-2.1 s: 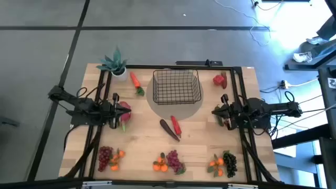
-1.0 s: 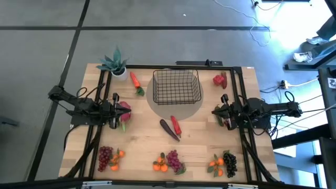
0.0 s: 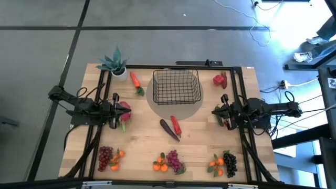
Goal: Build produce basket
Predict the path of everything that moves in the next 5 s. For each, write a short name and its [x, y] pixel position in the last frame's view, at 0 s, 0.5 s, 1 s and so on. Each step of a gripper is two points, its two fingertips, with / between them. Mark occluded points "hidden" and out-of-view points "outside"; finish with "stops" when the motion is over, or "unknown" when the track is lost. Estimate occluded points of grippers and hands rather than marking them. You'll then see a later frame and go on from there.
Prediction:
robot's left gripper: [131, 111]/[131, 111] [126, 98]/[126, 98] [125, 93]/[125, 93] [120, 102]/[120, 102] [118, 104]/[118, 104] [120, 106]/[120, 106] [122, 107]/[122, 107] [123, 102]/[124, 102] [128, 96]/[129, 97] [132, 92]/[134, 94] [135, 97]/[137, 98]
robot's right gripper: [212, 113]/[212, 113] [213, 111]/[213, 111] [213, 101]/[213, 101] [207, 96]/[207, 95] [205, 99]/[205, 99] [205, 99]/[205, 99] [205, 99]/[205, 99] [205, 102]/[205, 102] stops

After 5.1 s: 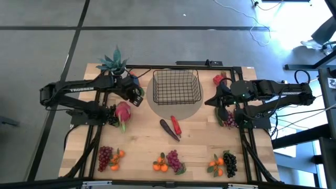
robot's left gripper: [135, 98]/[137, 99] [133, 109]/[134, 110] [115, 116]/[117, 116] [118, 116]/[120, 116] [117, 116]/[119, 117] [119, 115]/[121, 116] [119, 117]/[121, 118] [122, 119]/[124, 120] stops

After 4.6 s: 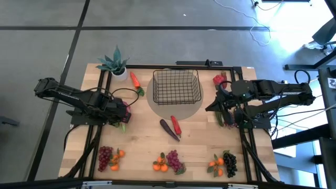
pink dragon fruit: [123, 113] [123, 113] [123, 113] [123, 113] [123, 113] [124, 113] [126, 112] [128, 111] [134, 107] [147, 100] [159, 92]
robot's left gripper: [121, 119]/[124, 120] [119, 119]/[123, 120] [117, 115]/[123, 116] [118, 115]/[123, 117] [118, 115]/[123, 117] [119, 115]/[123, 116] [121, 115]/[121, 115] [123, 115]/[123, 115] [127, 109]/[127, 109] [142, 101]/[142, 101] [155, 90]/[155, 90]
robot's right gripper: [206, 110]/[206, 110] [206, 110]/[206, 110] [206, 110]/[206, 110] [206, 110]/[206, 110] [206, 110]/[206, 110] [206, 110]/[206, 110] [206, 110]/[206, 110] [206, 110]/[206, 110] [205, 110]/[205, 110] [205, 110]/[205, 110] [206, 100]/[206, 100]

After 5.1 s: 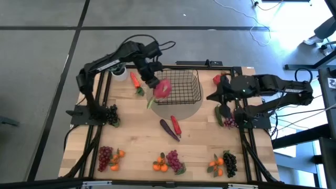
pink dragon fruit: [162, 90] [163, 88] [164, 85] [165, 84] [165, 84] [165, 84] [164, 87] stops
robot's left gripper: [156, 87]/[156, 87] [161, 81]/[161, 81] [160, 81]/[160, 81] [160, 83]/[160, 83] [160, 81]/[160, 82] [160, 81]/[161, 83] [160, 82]/[162, 84] [161, 81]/[162, 84] [161, 78]/[162, 81] [158, 82]/[159, 85] [150, 92]/[151, 95]
robot's right gripper: [206, 98]/[206, 98] [201, 91]/[201, 91] [200, 90]/[200, 90] [200, 90]/[200, 90] [200, 90]/[200, 90] [200, 90]/[200, 90] [200, 91]/[200, 91] [200, 93]/[200, 93] [199, 99]/[199, 99] [199, 100]/[199, 100] [209, 111]/[209, 111]

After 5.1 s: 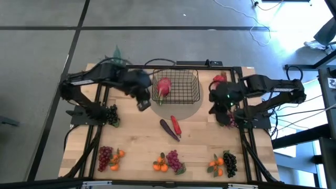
robot's left gripper: [147, 96]/[149, 99] [140, 121]/[141, 125] [131, 144]/[133, 147] [132, 144]/[135, 147] [133, 143]/[136, 146] [134, 142]/[136, 145] [135, 140]/[138, 143] stops
robot's right gripper: [210, 115]/[210, 115] [206, 132]/[206, 132] [200, 140]/[200, 140] [197, 137]/[197, 137] [190, 136]/[190, 131] [180, 128]/[184, 124] [175, 127]/[179, 124] [173, 126]/[177, 122] [173, 123]/[177, 120] [174, 124]/[178, 120] [176, 125]/[179, 122]

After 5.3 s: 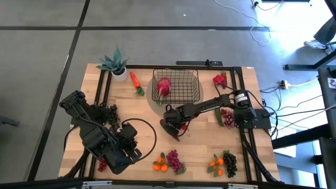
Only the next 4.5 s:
red chili pepper: [179, 124] [179, 122] hidden [179, 81] [179, 82] [180, 83] [179, 86] stops
robot's left gripper: [135, 140]/[137, 143] [137, 137]/[139, 140] [141, 131]/[143, 134] [143, 118]/[145, 121] [142, 93]/[145, 96] [142, 85]/[145, 87] [141, 84]/[144, 86] [139, 84]/[143, 86] [127, 82]/[130, 84] [119, 89]/[121, 92]
robot's right gripper: [176, 125]/[178, 123] [175, 124]/[176, 122] [176, 101]/[178, 98] [177, 81]/[178, 79] [180, 83]/[181, 81] [180, 83]/[181, 81] [179, 83]/[180, 79] [177, 85]/[179, 81] [178, 94]/[181, 90] [172, 114]/[176, 110]

